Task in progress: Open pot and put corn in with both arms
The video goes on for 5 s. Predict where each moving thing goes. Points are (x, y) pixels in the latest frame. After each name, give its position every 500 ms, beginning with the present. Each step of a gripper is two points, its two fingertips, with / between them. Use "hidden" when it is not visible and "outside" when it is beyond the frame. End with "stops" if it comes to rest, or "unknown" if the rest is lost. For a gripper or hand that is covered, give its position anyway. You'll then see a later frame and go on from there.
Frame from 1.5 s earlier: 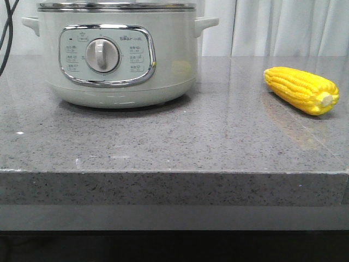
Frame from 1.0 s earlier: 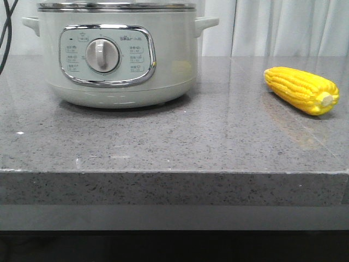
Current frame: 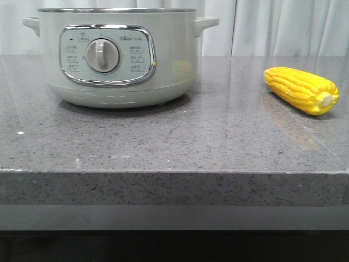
yellow corn cob: (302, 90) (302, 90) (302, 90) (302, 90) (302, 90) (303, 90) (303, 91) (302, 87) (310, 59) (317, 1) hidden
robot's right gripper: outside outside outside outside outside (290, 62)/(328, 65) (281, 85)/(316, 86) (290, 92)/(313, 93) (301, 61)/(325, 62) outside outside

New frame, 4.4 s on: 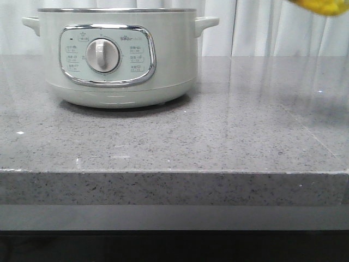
yellow corn cob: (317, 1) hidden hidden hidden (145, 5) (141, 10) hidden hidden hidden hidden hidden
robot's right gripper: outside outside outside outside outside (138, 9)/(159, 17) (136, 10)/(163, 19) outside outside outside outside

